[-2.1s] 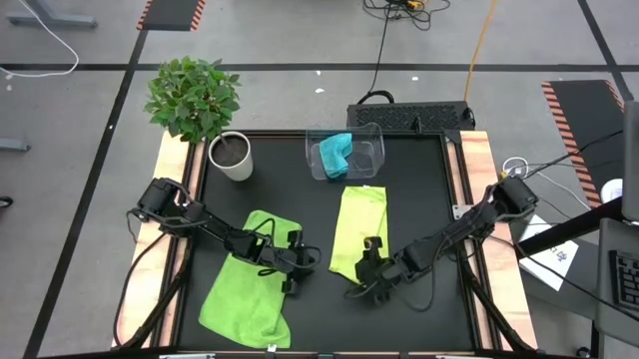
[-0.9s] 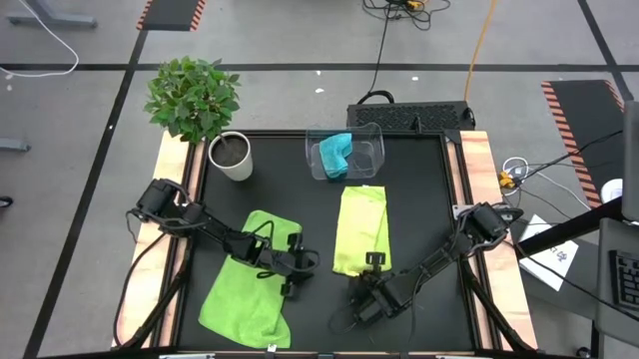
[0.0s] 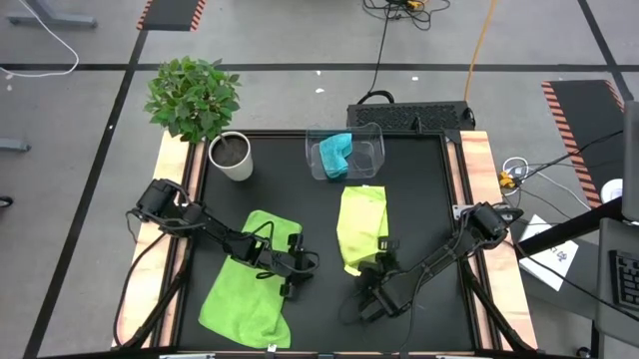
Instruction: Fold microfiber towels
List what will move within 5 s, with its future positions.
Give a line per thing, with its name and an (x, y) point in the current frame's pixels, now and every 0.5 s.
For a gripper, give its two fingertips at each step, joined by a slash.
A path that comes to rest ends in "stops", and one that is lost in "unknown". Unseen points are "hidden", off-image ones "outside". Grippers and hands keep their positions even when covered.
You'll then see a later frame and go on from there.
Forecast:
yellow microfiber towel: (363, 230) (365, 229) (365, 229) (366, 228) (367, 228) (367, 228) (366, 229) (358, 238) (355, 245) stops
left gripper: (310, 276)/(313, 265) (310, 276)/(313, 265) (310, 275)/(313, 264) (312, 274)/(313, 263) (314, 275)/(315, 262) (324, 271)/(326, 257) (338, 253)/(340, 246) (338, 249)/(340, 241) (335, 259)/(338, 248) (334, 264)/(337, 253) (333, 264)/(336, 253)
right gripper: (360, 269)/(361, 265) (367, 272)/(369, 268) (369, 272)/(371, 268) (372, 268)/(374, 264) (373, 266)/(375, 258) (377, 262)/(379, 249) (378, 252)/(380, 237) (368, 255)/(370, 244) (365, 261)/(367, 251) (368, 261)/(370, 250) (369, 259)/(371, 248)

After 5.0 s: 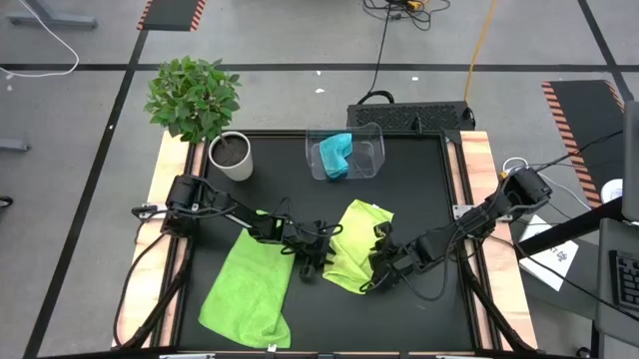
right gripper: (369, 259)/(371, 248) (368, 259)/(370, 246) (366, 258)/(368, 243) (364, 258)/(368, 244) (363, 259)/(366, 246) (361, 259)/(364, 248) (365, 255)/(368, 243) (369, 248)/(371, 238) (373, 248)/(374, 236) (375, 248)/(376, 238) (378, 246)/(380, 234)

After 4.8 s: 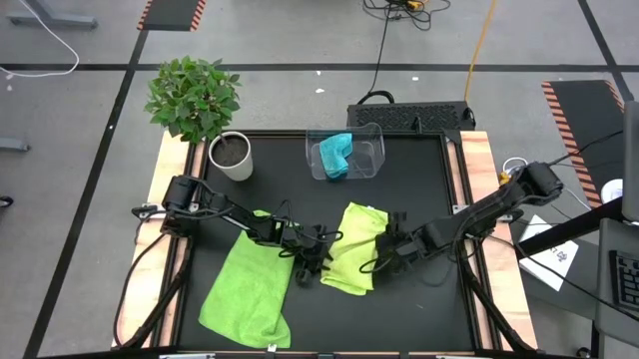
right gripper: (376, 247)/(377, 236) (381, 243)/(383, 230) (382, 239)/(385, 226) (382, 233)/(385, 221) (380, 232)/(383, 221) (380, 223)/(384, 213) (384, 223)/(387, 214) (375, 251)/(383, 240) (376, 280)/(381, 270) (371, 285)/(376, 278) (369, 293)/(373, 286)

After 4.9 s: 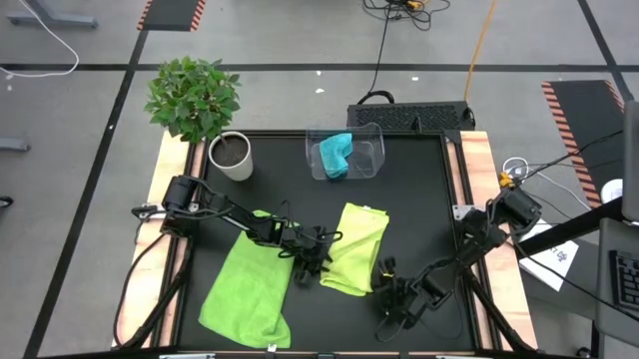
right gripper: (369, 293)/(373, 286) (367, 293)/(371, 286) (367, 292)/(372, 286) (365, 292)/(366, 285) (361, 303)/(364, 298) (363, 307)/(366, 301) (361, 305)/(359, 294) (358, 303)/(353, 290) (356, 305)/(350, 293) stops

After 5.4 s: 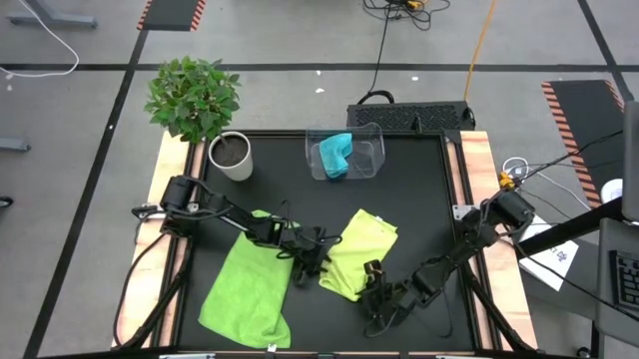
yellow microfiber towel: (358, 254) (342, 258) (342, 259) (342, 259) (343, 259) (347, 259) (348, 257) (347, 253) (347, 250) (348, 247) (351, 244)
left gripper: (327, 272)/(332, 261) (315, 291)/(316, 281) (317, 293)/(318, 285) (319, 295)/(319, 290) (321, 296)/(321, 292) (321, 290)/(321, 287) (322, 277)/(322, 274) (323, 258)/(324, 255) (324, 239)/(325, 236) (327, 226)/(328, 223) (330, 217)/(331, 213)
right gripper: (359, 300)/(356, 294) (360, 300)/(356, 294) (359, 301)/(355, 295) (357, 301)/(353, 296) (355, 301)/(351, 297) (355, 299)/(351, 295) (356, 289)/(354, 285) (359, 274)/(358, 269) (362, 258)/(362, 253) (365, 249)/(366, 243) (367, 244)/(369, 237)

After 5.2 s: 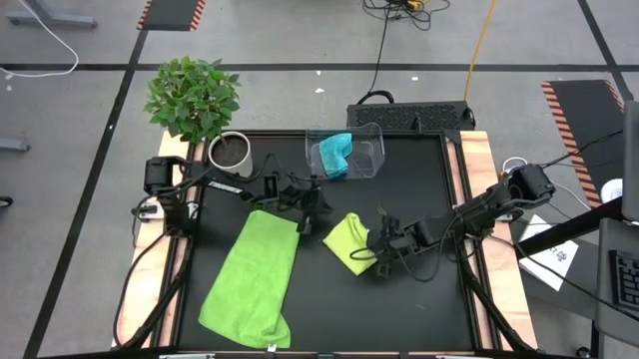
left gripper: (332, 213)/(332, 209) (329, 226)/(332, 214) (326, 245)/(335, 239) (330, 244)/(335, 234) (331, 249)/(334, 239) (331, 260)/(334, 250) (330, 264)/(334, 253) (329, 264)/(334, 253) (329, 266)/(334, 253) (328, 267)/(333, 252) (323, 267)/(328, 254)
right gripper: (368, 242)/(370, 234) (369, 241)/(371, 232) (356, 257)/(357, 239) (366, 245)/(369, 231) (362, 256)/(363, 244) (366, 265)/(376, 252) (371, 268)/(381, 257) (367, 266)/(378, 258) (368, 274)/(378, 266) (368, 282)/(373, 275) (363, 281)/(365, 274)

